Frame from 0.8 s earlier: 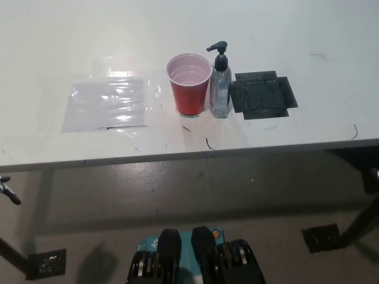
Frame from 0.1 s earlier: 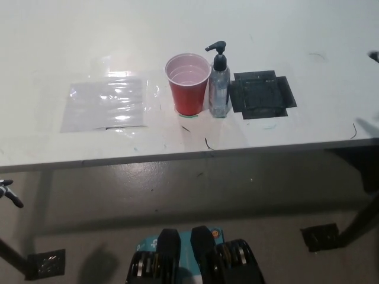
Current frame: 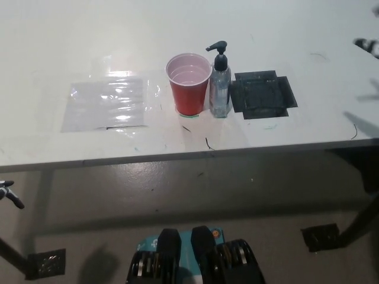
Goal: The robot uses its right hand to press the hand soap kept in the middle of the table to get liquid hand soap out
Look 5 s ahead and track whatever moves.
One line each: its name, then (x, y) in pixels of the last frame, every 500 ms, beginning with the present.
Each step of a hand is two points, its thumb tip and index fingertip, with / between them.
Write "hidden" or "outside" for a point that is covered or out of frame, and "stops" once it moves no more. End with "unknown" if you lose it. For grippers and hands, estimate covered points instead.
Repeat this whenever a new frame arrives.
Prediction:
left robot hand: (23, 208)/(13, 182) (24, 208)/(15, 183) (25, 208)/(16, 183) (27, 206)/(19, 181) (31, 201)/(23, 176) (32, 197)/(24, 172) (32, 188)/(23, 162) (31, 177)/(23, 150) (30, 168)/(21, 140) (29, 160)/(21, 133) (28, 154)/(19, 127)
right robot hand: (355, 41)/(374, 10) (275, 41)/(283, 4) (218, 52)/(215, 0) (203, 75)/(191, 7) (202, 94)/(180, 27) (203, 99)/(179, 33) (201, 104)/(174, 41) (201, 107)/(167, 50) (211, 104)/(177, 52) (212, 102)/(184, 44) (209, 104)/(183, 44)

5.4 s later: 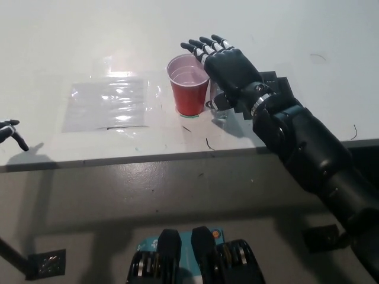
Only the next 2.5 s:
left robot hand: (27, 150)/(18, 122) (28, 183)/(20, 156) (30, 196)/(22, 170) (28, 201)/(20, 176) (28, 205)/(20, 180) (28, 204)/(20, 179)
right robot hand: (206, 105)/(181, 44) (217, 86)/(191, 33) (215, 24)/(203, 0) (264, 6)/(265, 0) (327, 78)/(347, 23) (352, 144)/(377, 79)

